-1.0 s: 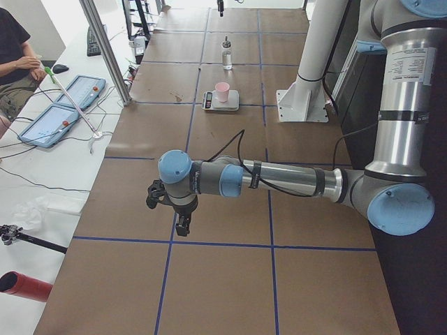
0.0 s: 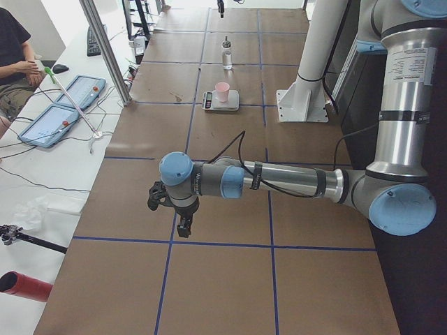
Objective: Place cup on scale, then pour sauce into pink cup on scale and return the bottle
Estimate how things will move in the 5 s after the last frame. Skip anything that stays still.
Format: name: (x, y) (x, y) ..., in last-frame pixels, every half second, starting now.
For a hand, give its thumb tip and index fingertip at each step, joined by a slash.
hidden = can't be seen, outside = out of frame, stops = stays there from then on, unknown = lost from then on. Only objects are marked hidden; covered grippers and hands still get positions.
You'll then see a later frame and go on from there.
human hand on the left: (34, 63)/(38, 67) (34, 61)/(40, 66) (35, 58)/(41, 65) (35, 58)/(41, 65) (35, 57)/(40, 65) (35, 57)/(40, 65) (35, 58)/(40, 65) (35, 61)/(40, 68) (36, 72)/(39, 79) (37, 83)/(37, 90) (37, 88)/(36, 95)
human hand on the right: (31, 83)/(35, 85) (31, 82)/(35, 85) (31, 82)/(36, 84) (31, 82)/(36, 84) (31, 82)/(36, 84) (31, 82)/(36, 84) (31, 82)/(36, 84) (33, 80)/(38, 82) (40, 77)/(45, 78) (47, 73)/(52, 73) outside

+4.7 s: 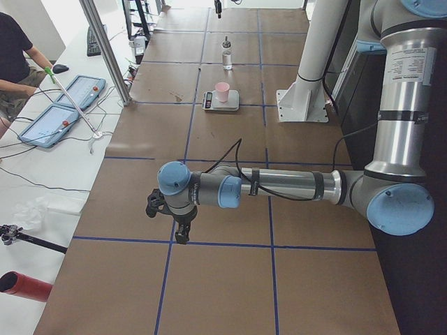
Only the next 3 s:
human hand on the left: (37, 88)/(36, 95) (36, 89)/(36, 95) (36, 90)/(36, 95) (35, 91)/(36, 96) (34, 83)/(36, 88) (33, 74)/(36, 80) (32, 67)/(36, 73)

